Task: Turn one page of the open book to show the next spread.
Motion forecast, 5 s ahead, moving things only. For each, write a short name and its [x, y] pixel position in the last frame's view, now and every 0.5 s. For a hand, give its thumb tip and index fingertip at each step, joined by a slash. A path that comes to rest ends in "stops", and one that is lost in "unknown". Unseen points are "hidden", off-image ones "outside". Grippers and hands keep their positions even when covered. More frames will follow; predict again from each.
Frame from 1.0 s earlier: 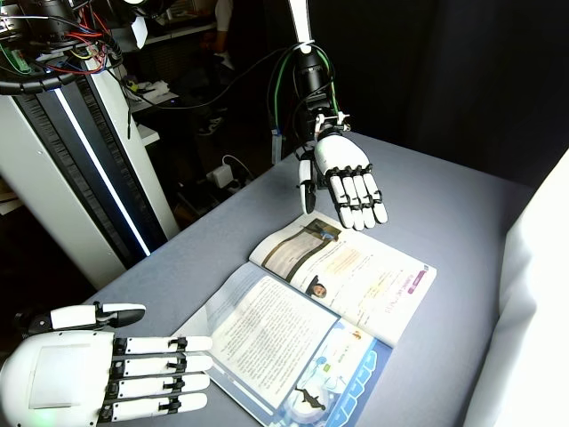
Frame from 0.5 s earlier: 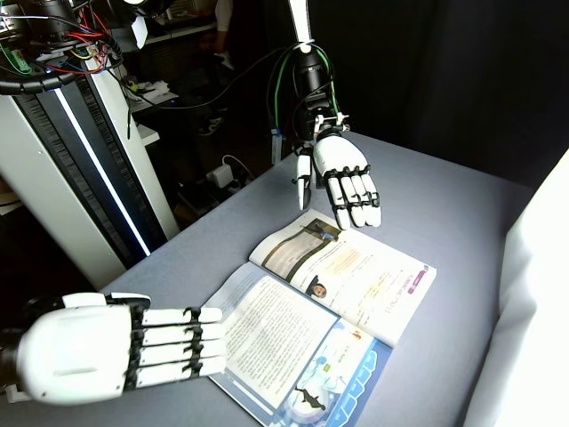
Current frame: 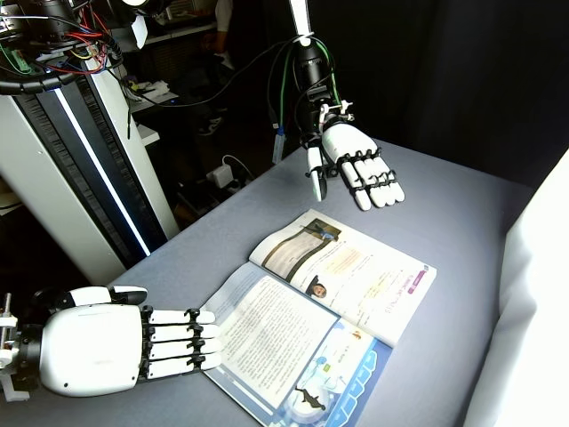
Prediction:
printed book page: [284, 350] [284, 350] [290, 346] [299, 339] [318, 317] [341, 278] [346, 278] [349, 276] [347, 269] [344, 274] [344, 274]
left white robot hand: [146, 294]/[213, 317] [144, 292]/[208, 316] [152, 297]/[213, 314] [165, 299]/[224, 309] [196, 285]/[254, 292] [230, 257]/[289, 257] [244, 223]/[300, 215] [261, 188]/[315, 169] [278, 150]/[334, 115] [252, 142]/[311, 111] [212, 227]/[284, 222]
right white robot hand: [320, 199]/[366, 209] [328, 189]/[382, 190] [330, 188]/[383, 188] [331, 188]/[384, 186] [334, 186]/[386, 183] [337, 180]/[392, 174] [345, 170]/[402, 161] [351, 162]/[411, 152] [354, 163]/[411, 159] [353, 166]/[409, 156] [339, 172]/[398, 156]

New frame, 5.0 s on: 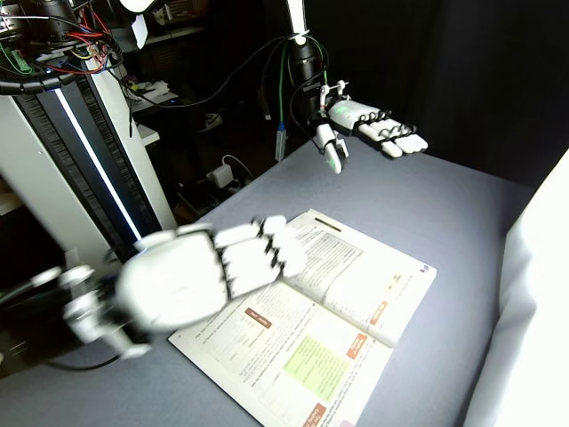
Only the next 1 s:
left white robot hand: [212, 227]/[284, 222] [178, 279]/[253, 296] [149, 294]/[213, 324]
right white robot hand: [339, 172]/[398, 156] [314, 181]/[374, 176] [296, 189]/[349, 195]

